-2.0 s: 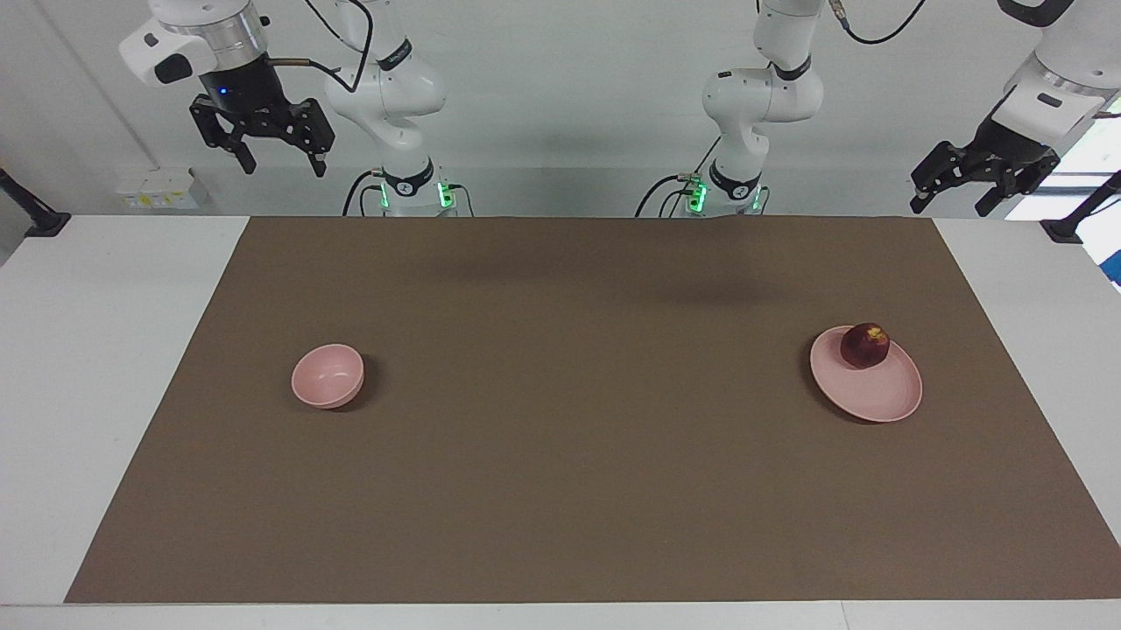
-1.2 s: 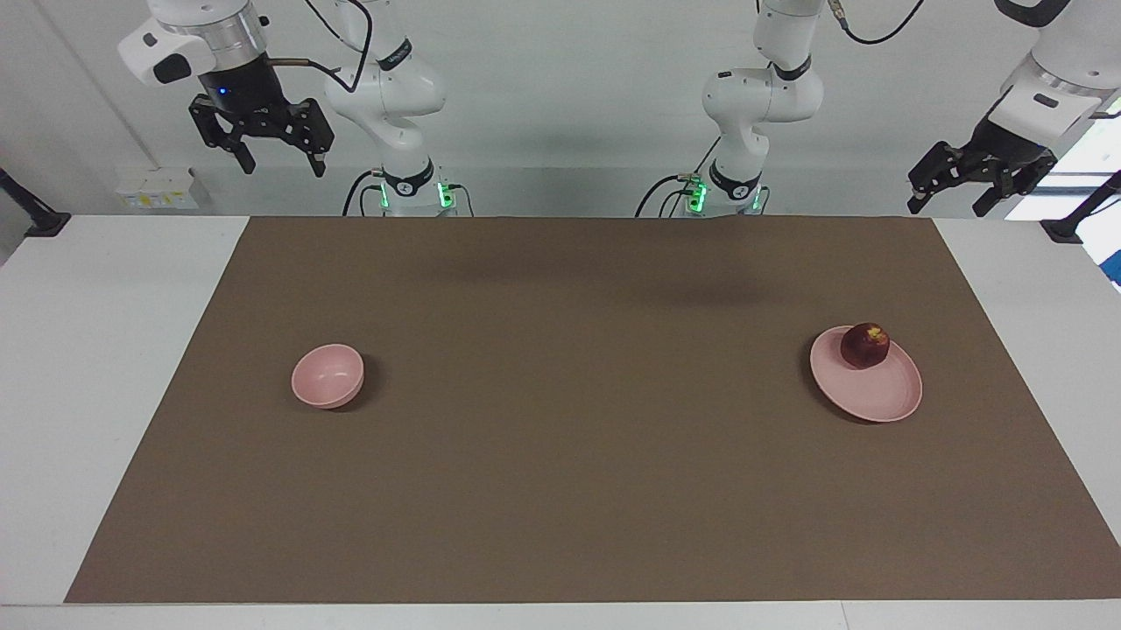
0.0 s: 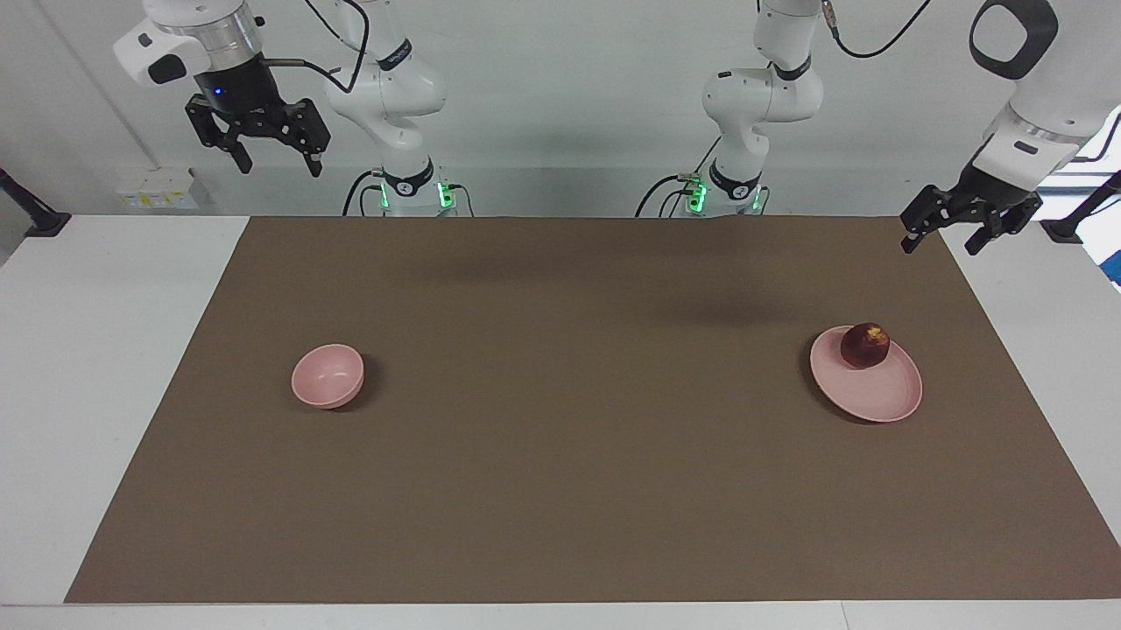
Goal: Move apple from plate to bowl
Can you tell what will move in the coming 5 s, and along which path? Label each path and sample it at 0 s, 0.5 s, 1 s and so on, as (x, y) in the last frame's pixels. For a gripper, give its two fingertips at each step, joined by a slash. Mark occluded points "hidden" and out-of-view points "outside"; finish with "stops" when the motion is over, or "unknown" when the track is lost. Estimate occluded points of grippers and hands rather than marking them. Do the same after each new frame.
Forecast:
dark red apple: (865, 345) (865, 345) (865, 345) (865, 345) (866, 345) (858, 338) (804, 311) (710, 309) (631, 302) (559, 275) (549, 268)
robot's left gripper: (908, 252)/(968, 254) (891, 294)/(946, 297) (867, 331)/(917, 334) (856, 350)/(904, 352) (853, 350)/(893, 352) (857, 343)/(893, 346) (801, 312)/(831, 318) (696, 313)/(721, 318) (605, 297)/(627, 304) (554, 268)/(573, 279) (546, 256)/(564, 270)
robot's right gripper: (250, 168)/(314, 171) (249, 168)/(314, 171) (249, 168)/(314, 171) (249, 168)/(314, 171) (250, 168)/(314, 171) (250, 168)/(314, 171) (249, 167)/(313, 171) (273, 173)/(335, 172) (356, 227)/(408, 232) (413, 250)/(451, 265) (447, 258)/(476, 277)

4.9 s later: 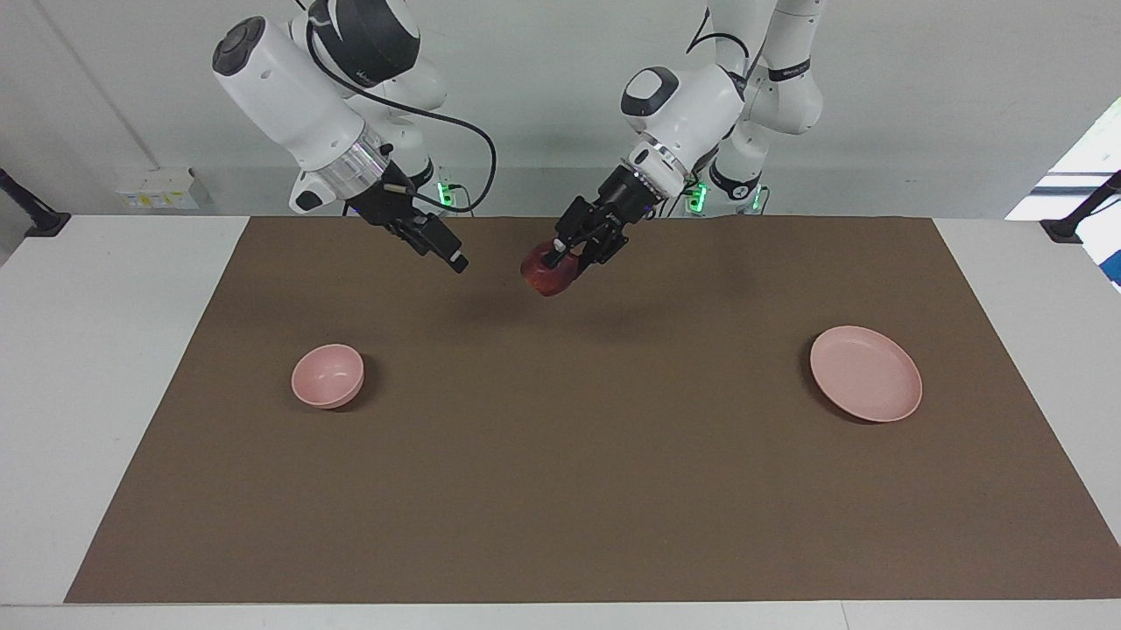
dark red apple: (550, 270) (545, 261) (546, 257) (543, 256) (543, 256) (542, 256) (539, 256) (500, 256) (450, 263) (383, 290) (331, 333)
robot's left gripper: (546, 257)/(563, 271) (544, 253)/(562, 267) (545, 247)/(562, 263) (546, 246)/(562, 262) (548, 247)/(564, 263) (545, 244)/(561, 261) (547, 239)/(570, 262) (551, 251)/(573, 271) (586, 283)/(605, 296) (637, 315)/(659, 321) (695, 332)/(733, 333)
robot's right gripper: (441, 256)/(471, 275) (466, 261)/(499, 279) (508, 261)/(546, 277) (522, 257)/(561, 273) (528, 260)/(561, 273) (525, 256)/(556, 271) (521, 257)/(551, 272) (489, 260)/(519, 273) (427, 272)/(462, 280) (342, 308)/(385, 310) (295, 357)/(337, 358)

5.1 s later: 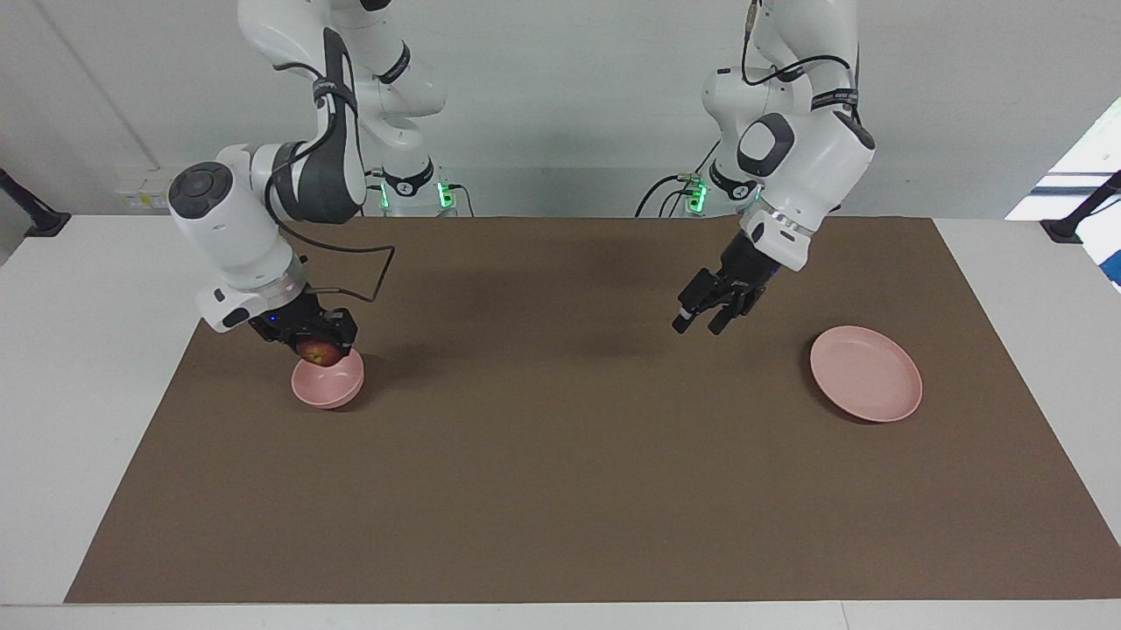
dark red apple: (320, 343) (315, 369) (320, 373) stops
robot's left gripper: (710, 331)/(752, 331) (794, 305)/(848, 311) (841, 238)/(906, 243) (854, 227)/(917, 231) (852, 216)/(915, 219) stops
robot's right gripper: (291, 362)/(333, 364) (294, 376)/(335, 380) (303, 380)/(343, 384) (307, 384)/(346, 388) (310, 386)/(348, 390) (306, 384)/(347, 389) (294, 377)/(343, 382) (272, 328)/(326, 333) (263, 246)/(322, 248) (254, 187)/(315, 189) (251, 187)/(311, 190)

